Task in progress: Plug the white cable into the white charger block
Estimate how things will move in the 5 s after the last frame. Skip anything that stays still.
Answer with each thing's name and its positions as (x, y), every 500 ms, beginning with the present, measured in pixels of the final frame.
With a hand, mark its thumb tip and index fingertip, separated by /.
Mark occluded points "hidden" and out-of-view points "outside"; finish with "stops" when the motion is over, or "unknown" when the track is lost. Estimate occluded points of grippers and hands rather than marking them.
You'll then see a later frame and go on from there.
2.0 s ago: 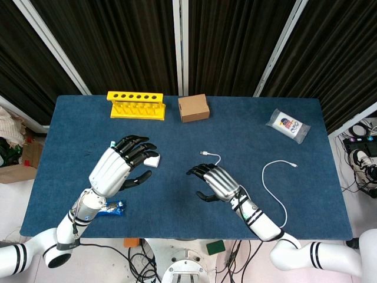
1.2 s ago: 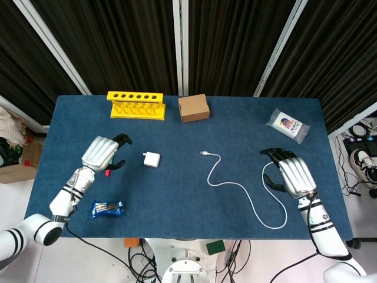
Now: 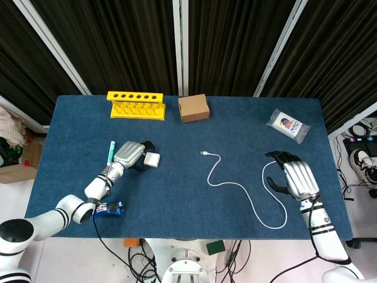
white charger block: (151, 159) (152, 160) (151, 156) (151, 161) (148, 164) (148, 166) (148, 168) (148, 168) (147, 168) (145, 167) (143, 166)
left robot hand: (146, 168)/(154, 150) (148, 168)/(154, 152) (148, 164)/(152, 148) (147, 169)/(152, 152) (144, 173)/(149, 156) (144, 175)/(149, 158) (144, 176)/(149, 159) (143, 177)/(149, 160) (143, 177)/(148, 160) (141, 176)/(146, 159) (139, 175)/(144, 158)
right robot hand: (267, 177)/(265, 155) (268, 178)/(267, 156) (257, 170)/(255, 148) (224, 152)/(220, 132) (204, 154)/(202, 138) (203, 153)/(203, 138) (205, 153)/(205, 141) (205, 153)/(204, 142) (204, 153)/(203, 143) (201, 152)/(201, 143) (186, 150)/(184, 141)

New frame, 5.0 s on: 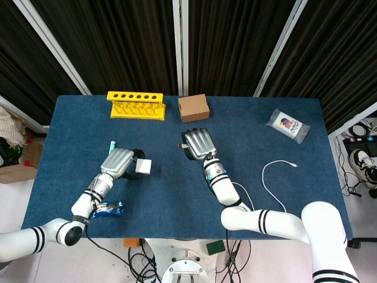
white charger block: (143, 166) (141, 159) (147, 153) (153, 153) (156, 152) stops
left robot hand: (139, 175)/(144, 158) (138, 167)/(142, 150) (145, 162)/(147, 145) (151, 162)/(154, 144) (154, 161)/(156, 144) stops
right robot hand: (186, 150)/(184, 141) (188, 154)/(185, 144) (182, 156)/(179, 147) (175, 156)/(172, 149) (170, 156)/(168, 149) (170, 156)/(167, 149) stops

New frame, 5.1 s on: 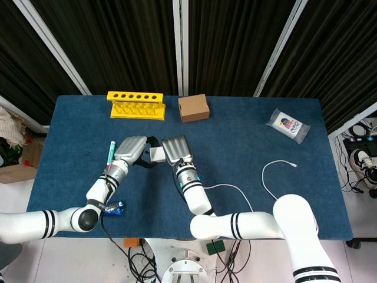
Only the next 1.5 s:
left robot hand: (156, 163)/(157, 146) (153, 162)/(156, 145) (152, 163)/(156, 146) (148, 163)/(154, 142)
right robot hand: (167, 156)/(165, 149) (176, 161)/(167, 131) (200, 161)/(194, 126) (230, 160)/(229, 123)

